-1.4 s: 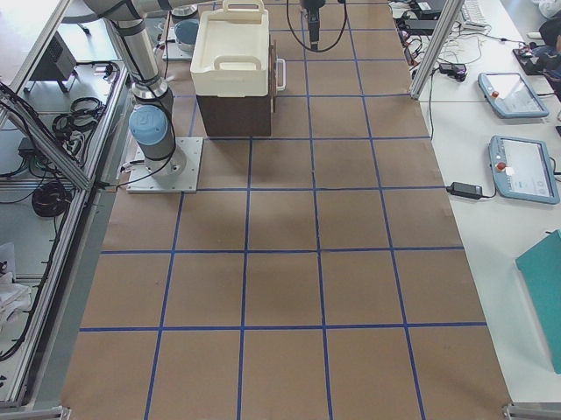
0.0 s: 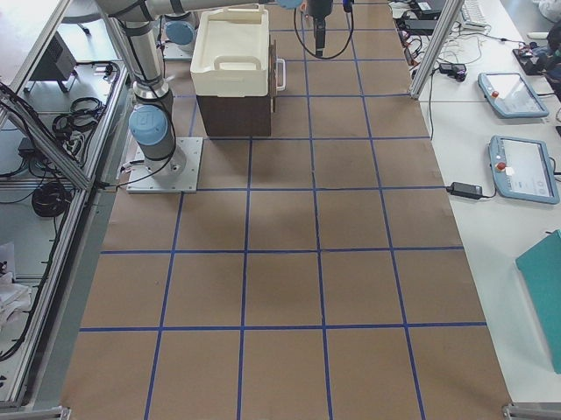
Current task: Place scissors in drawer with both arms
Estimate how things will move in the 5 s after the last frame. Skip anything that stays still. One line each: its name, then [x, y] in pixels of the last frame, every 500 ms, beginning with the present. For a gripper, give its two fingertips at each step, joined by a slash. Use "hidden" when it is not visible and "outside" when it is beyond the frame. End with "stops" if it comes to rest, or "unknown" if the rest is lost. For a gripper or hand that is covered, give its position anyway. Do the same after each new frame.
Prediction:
wooden drawer with white handle: [251, 78] [251, 78] [251, 78] [251, 78] [251, 78] [251, 78] [251, 78] [252, 78] [254, 78] [258, 78] [265, 78]
robot's left gripper: outside outside outside outside outside [318, 4]/[304, 4] [314, 11]/[300, 11] [312, 14]/[299, 14] stops
robot's right gripper: [321, 43]/[322, 60] [308, 56]/[317, 72] [295, 63]/[308, 77] [286, 61]/[302, 75] [285, 64]/[305, 73] [284, 73]/[305, 78] [283, 74]/[303, 79] [283, 77]/[302, 81] [283, 81]/[302, 85] [287, 82]/[300, 85] [294, 79]/[307, 81]

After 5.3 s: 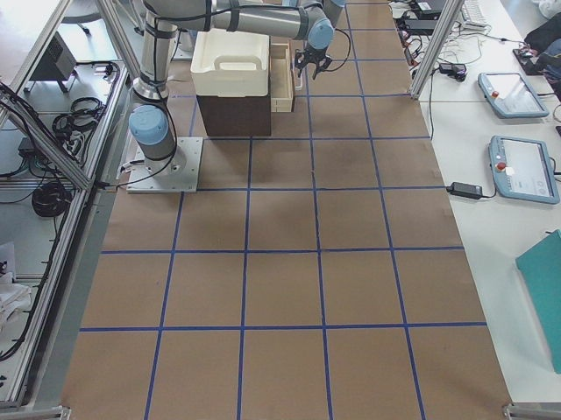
wooden drawer with white handle: [269, 78] [273, 78] [276, 79] [279, 79] [279, 79] [279, 79] [279, 79] [279, 79] [280, 79] [282, 79] [285, 79]
robot's left gripper: [311, 17]/[302, 17] [309, 16]/[304, 17] [310, 12]/[305, 12] [314, 1]/[308, 1] outside outside outside stops
robot's right gripper: [299, 77]/[312, 79] [308, 77]/[321, 79] [313, 77]/[326, 79] [317, 77]/[330, 78] [312, 75]/[324, 77] [309, 79]/[321, 81] [309, 79]/[321, 82] [309, 77]/[321, 79] [307, 79]/[319, 81] [308, 82]/[320, 84] [313, 82]/[323, 83]

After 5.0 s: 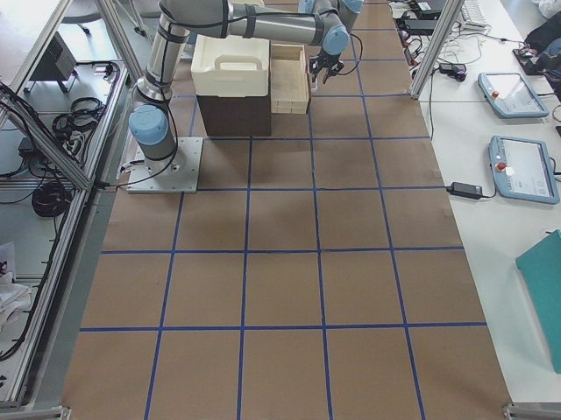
wooden drawer with white handle: [285, 79] [289, 79] [292, 80] stops
orange-handled scissors: hidden hidden hidden hidden hidden hidden [302, 18] [301, 28] [300, 38] [299, 50] [297, 62]
robot's left gripper: outside outside outside outside outside outside [300, 10]/[293, 9] [300, 26]/[293, 26] [300, 37]/[293, 37] [302, 50]/[295, 51] [300, 61]/[293, 62]
robot's right gripper: [313, 82]/[323, 83] [321, 83]/[331, 84] [325, 84]/[335, 85] [327, 84]/[337, 84] [327, 66]/[345, 67] [317, 42]/[342, 45] [306, 30]/[324, 42] [307, 26]/[315, 41] [313, 29]/[316, 46] stops

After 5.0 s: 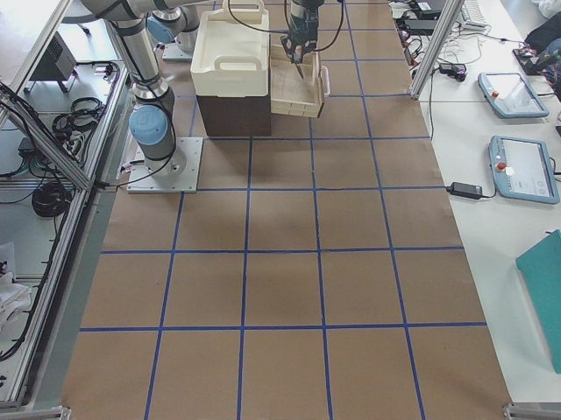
orange-handled scissors: [297, 62] [297, 68] [296, 74] stops
robot's left gripper: [300, 61]/[293, 62] [300, 70]/[292, 71] [298, 75]/[291, 76] [298, 74]/[290, 75] [299, 64]/[284, 65] [303, 34]/[287, 36] outside/[282, 1] outside outside outside outside

